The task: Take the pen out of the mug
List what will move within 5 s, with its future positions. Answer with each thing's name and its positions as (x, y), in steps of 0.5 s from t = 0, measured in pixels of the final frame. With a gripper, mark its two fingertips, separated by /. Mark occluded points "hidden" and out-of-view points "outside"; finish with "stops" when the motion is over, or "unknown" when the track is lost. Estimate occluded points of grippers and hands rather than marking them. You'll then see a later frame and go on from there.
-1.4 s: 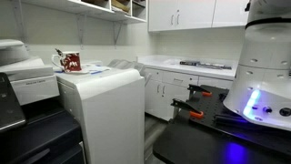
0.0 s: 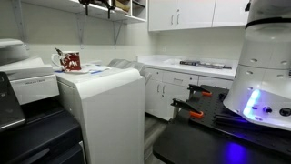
black and orange pen: (65, 59) (65, 59) (65, 59) (65, 59) (65, 59) (65, 59) (65, 53) (63, 40) (73, 39) (94, 47) (102, 53)
gripper: (108, 19)/(88, 16) (88, 30)/(70, 27) (75, 41)/(65, 40) (64, 47)/(61, 47) (64, 49)/(61, 49) (65, 53)/(63, 53) (66, 57)/(65, 57) (63, 49)/(61, 49) (71, 27)/(69, 27) (102, 45)/(100, 46) (103, 58)/(100, 58)

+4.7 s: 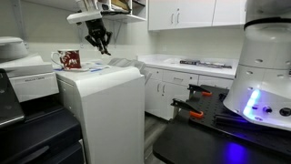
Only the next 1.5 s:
black and orange pen: (104, 51) (101, 56) (98, 61) (95, 65)
gripper: (106, 53)/(103, 54) (99, 56)/(94, 56) (100, 52)/(85, 50) (105, 28)/(87, 26)

